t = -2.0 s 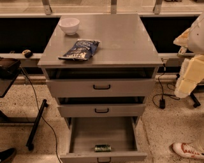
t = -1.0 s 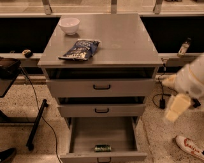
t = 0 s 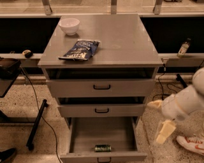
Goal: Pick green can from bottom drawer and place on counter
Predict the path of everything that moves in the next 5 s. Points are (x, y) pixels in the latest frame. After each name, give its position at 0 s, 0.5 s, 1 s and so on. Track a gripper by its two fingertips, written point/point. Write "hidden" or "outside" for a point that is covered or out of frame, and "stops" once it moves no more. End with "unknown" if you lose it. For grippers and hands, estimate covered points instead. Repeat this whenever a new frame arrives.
robot gripper with yellow fingers: (148, 104)/(157, 143) (140, 110)/(145, 148) (134, 114)/(135, 149) (128, 118)/(126, 149) (124, 122)/(121, 150) (121, 125)/(118, 151) (114, 129)/(112, 152) (111, 128)/(110, 152) (110, 128)/(109, 152) (108, 127)/(108, 152) (106, 126)/(108, 152)

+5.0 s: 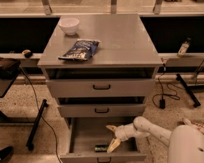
robot gripper with yellow fingers: (106, 126)/(108, 152) (108, 123)/(109, 149) (109, 123)/(108, 149) (109, 124)/(107, 150) (108, 124)/(106, 150) (107, 124)/(105, 150) (105, 124)/(105, 150) (105, 127)/(105, 151) (104, 129)/(106, 151) (104, 132)/(106, 151) (103, 136)/(105, 151)

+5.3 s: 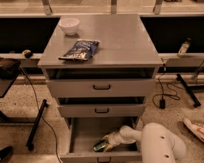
green can: (101, 146) (101, 147) (102, 146) (107, 142) (115, 137) (126, 130) (136, 124) (138, 124) (146, 114) (160, 91) (165, 65)
robot gripper with yellow fingers: (103, 138)/(104, 151) (103, 139)/(105, 152) (104, 139)/(105, 152) (109, 135)/(109, 148) (117, 130)/(117, 144) (128, 122)/(128, 137) (140, 117)/(140, 133) (142, 116)/(142, 133) (150, 106)/(150, 124) (165, 83)/(164, 101) (172, 55)/(170, 75)

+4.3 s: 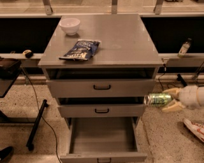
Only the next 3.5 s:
green can: (158, 100) (163, 73) (160, 60) (152, 53) (144, 46) (141, 46) (141, 45) (140, 44)
robot gripper with yellow fingers: (163, 92)/(163, 110) (170, 64)/(168, 84) (167, 51)/(165, 70) (159, 45)/(157, 63) (151, 39)/(149, 55) (147, 39)/(145, 55) (147, 38)/(145, 54) (147, 38)/(144, 53)

